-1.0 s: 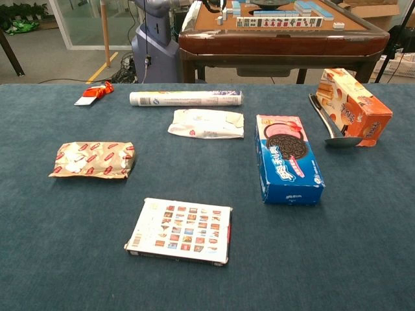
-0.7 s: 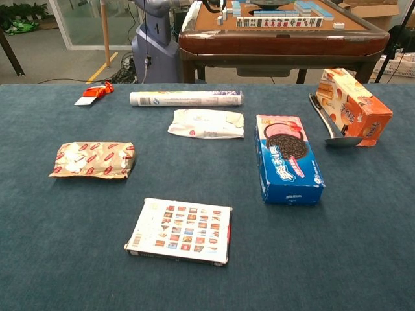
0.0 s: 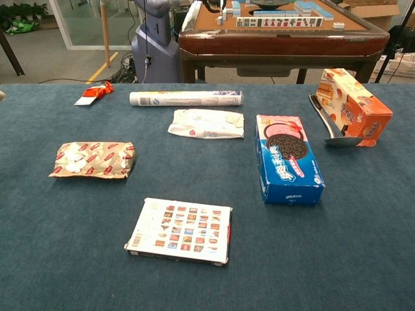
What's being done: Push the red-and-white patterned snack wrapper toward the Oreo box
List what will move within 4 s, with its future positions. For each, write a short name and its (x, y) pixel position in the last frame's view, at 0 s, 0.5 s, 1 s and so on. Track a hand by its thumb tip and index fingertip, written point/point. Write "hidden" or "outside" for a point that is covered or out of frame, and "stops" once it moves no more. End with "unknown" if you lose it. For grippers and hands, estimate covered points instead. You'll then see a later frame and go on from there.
red-and-white patterned snack wrapper: (94, 160) (94, 160) (94, 160) (104, 160) (130, 159) (173, 157) (193, 157) stops
robot hand: (0, 155)/(5, 96) (19, 163)/(38, 102) (32, 157)/(45, 100) (56, 158)/(70, 102) (91, 158)/(107, 101) (135, 155)/(151, 99) (131, 149)/(147, 90) (18, 176)/(50, 111) outside

